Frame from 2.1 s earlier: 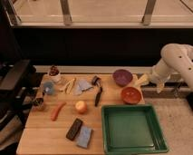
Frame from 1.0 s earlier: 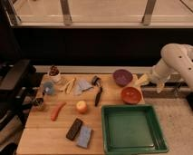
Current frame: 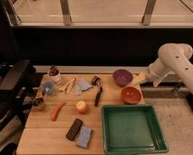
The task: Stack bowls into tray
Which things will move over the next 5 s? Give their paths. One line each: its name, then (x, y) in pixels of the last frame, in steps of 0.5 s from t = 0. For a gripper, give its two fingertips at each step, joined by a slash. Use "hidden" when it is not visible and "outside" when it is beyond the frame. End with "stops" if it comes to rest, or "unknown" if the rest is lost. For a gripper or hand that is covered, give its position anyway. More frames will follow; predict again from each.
red bowl: (131, 96) (131, 96) (131, 96) (132, 93) (132, 88) (129, 78) (123, 72) (122, 70) (123, 72) (125, 77) (126, 77)
robot's right gripper: (154, 86)/(134, 85) (147, 93)/(129, 93) (145, 98)/(129, 96) (143, 97)/(136, 96) (144, 91)/(143, 91) (142, 79)/(141, 79) (133, 73)/(132, 73) (133, 73)/(126, 70) (138, 75)/(125, 70) (138, 75)/(125, 70) (137, 76)/(123, 71)

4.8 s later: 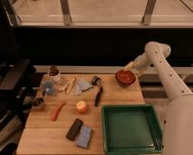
red bowl: (125, 77) (126, 77) (127, 77) (124, 77) (122, 76) (121, 79) (132, 79) (141, 89) (144, 95) (143, 100) (142, 108)
purple bowl: (125, 78) (126, 78) (127, 78) (124, 78) (122, 77) (120, 81) (131, 81) (139, 91) (142, 97) (141, 102) (140, 109)
robot's right gripper: (138, 75)/(125, 70) (135, 81)/(122, 76) (136, 83)/(123, 77) (136, 83)/(123, 77) (130, 83)/(126, 81) (131, 82)/(130, 82) (144, 81)/(143, 80) (156, 92)/(155, 91) (159, 99)/(157, 98) (158, 105)/(156, 104) (155, 114)/(153, 113)

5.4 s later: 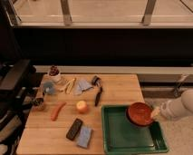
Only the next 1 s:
red bowl: (141, 114) (140, 116) (139, 119)
purple bowl: (139, 115) (139, 118) (138, 120)
robot's right gripper: (155, 119)/(153, 118) (159, 124)/(146, 117) (160, 126)/(142, 114)

